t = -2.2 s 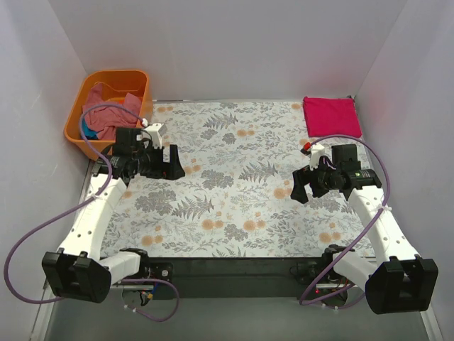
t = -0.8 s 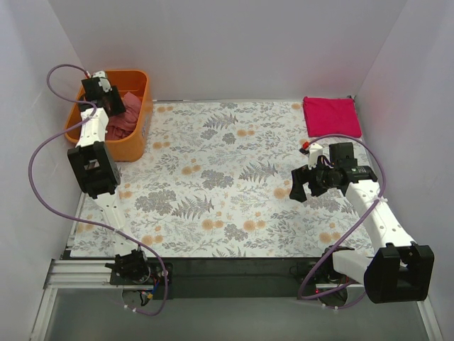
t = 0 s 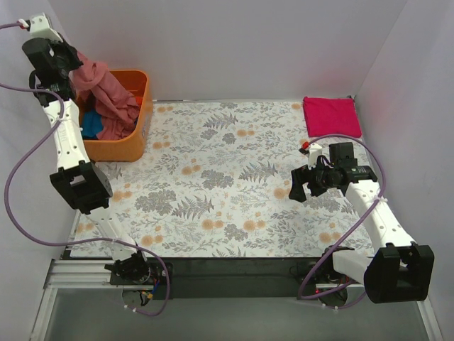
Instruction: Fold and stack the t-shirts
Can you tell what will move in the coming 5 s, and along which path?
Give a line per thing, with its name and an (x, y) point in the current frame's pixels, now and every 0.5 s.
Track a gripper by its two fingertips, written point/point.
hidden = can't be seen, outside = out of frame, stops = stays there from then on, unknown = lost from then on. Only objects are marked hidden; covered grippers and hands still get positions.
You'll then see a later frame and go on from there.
salmon pink t-shirt: (109, 97) (113, 65) (152, 89) (180, 147) (189, 188) (189, 188) (194, 187) (216, 180) (223, 141) (224, 112) (238, 122)
robot's left gripper: (74, 48)/(76, 47) outside outside (171, 102)/(175, 100) (157, 141)/(175, 143) (146, 192)/(164, 199) (142, 196)/(161, 202) (155, 188)/(157, 189) (127, 60)/(130, 61) (103, 39)/(106, 39) (137, 52)/(139, 52)
robot's right gripper: (290, 196)/(307, 186) (290, 195)/(307, 186) (290, 194)/(308, 185) (291, 195)/(309, 185) (264, 211)/(275, 197) (230, 227)/(236, 211) (242, 203)/(242, 203) (281, 186)/(281, 186) (336, 109)/(336, 109) (361, 80)/(361, 80) (334, 79)/(334, 79)

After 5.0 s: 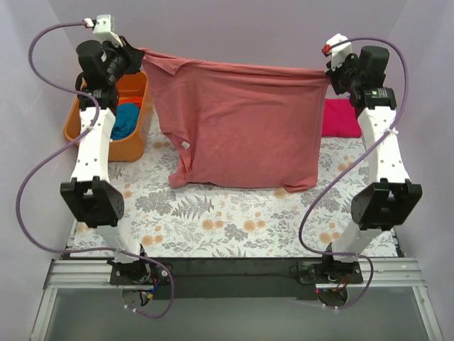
salmon pink t-shirt: (240, 123) (238, 49) (233, 109) (230, 136) (228, 157) (227, 166) stops
robot's left gripper: (138, 50)/(141, 50) outside (151, 128)/(153, 128) (153, 152)/(155, 153) (151, 203)/(161, 219) (162, 182)/(170, 190) (158, 201)/(162, 205) (159, 195)/(165, 200) (166, 188)/(175, 193) (164, 191)/(174, 197) (162, 196)/(164, 197)
robot's right gripper: (334, 75)/(334, 75) (361, 14)/(361, 14) (314, 127)/(314, 127) (318, 150)/(318, 150) (322, 215)/(324, 192) (303, 196)/(305, 190) (311, 210)/(313, 205) (312, 199)/(314, 193) (307, 224)/(309, 219) (307, 226)/(308, 221) (316, 217)/(316, 217)

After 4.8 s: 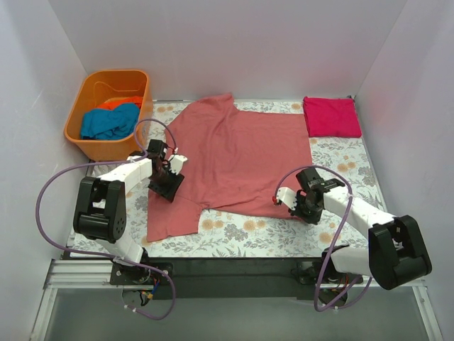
salmon pink t-shirt: (227, 166) (227, 173) (228, 181) stops
robot's left gripper: (163, 195)/(172, 201) (161, 201)/(162, 202) (155, 230)/(156, 231) (164, 193)/(167, 195) (159, 213)/(162, 215) (158, 208)/(165, 212) (174, 122)/(188, 127) (178, 115)/(193, 118) stops
robot's right gripper: (309, 221)/(309, 221) (319, 224)/(319, 224) (324, 232)/(324, 232) (310, 220)/(310, 214) (312, 230)/(313, 225) (307, 218)/(308, 212) (298, 136)/(301, 134) (290, 126)/(299, 121) (292, 123)/(301, 119) (291, 123)/(297, 121) (293, 123)/(293, 123)

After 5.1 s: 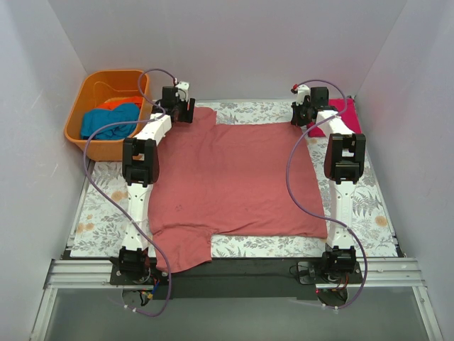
salmon pink t-shirt: (228, 185) (228, 185) (228, 185) (228, 185) (228, 185) (228, 184) (228, 183) (228, 185) (228, 190) (228, 194) (228, 198)
robot's left gripper: (177, 114)/(191, 117) (174, 115)/(187, 118) (173, 115)/(184, 116) (172, 115)/(182, 116) (171, 119)/(181, 119) (173, 116)/(175, 116) (173, 105)/(174, 105) (170, 118)/(172, 118) (167, 131)/(169, 132) (167, 155)/(169, 155) (167, 165)/(169, 166)
robot's right gripper: (293, 123)/(293, 123) (293, 123)/(293, 123) (293, 123)/(293, 123) (293, 123)/(293, 123) (293, 123)/(293, 123) (293, 124)/(293, 124) (295, 114)/(295, 114) (297, 120)/(297, 120) (301, 132)/(301, 132) (301, 145)/(301, 145) (301, 154)/(301, 154)

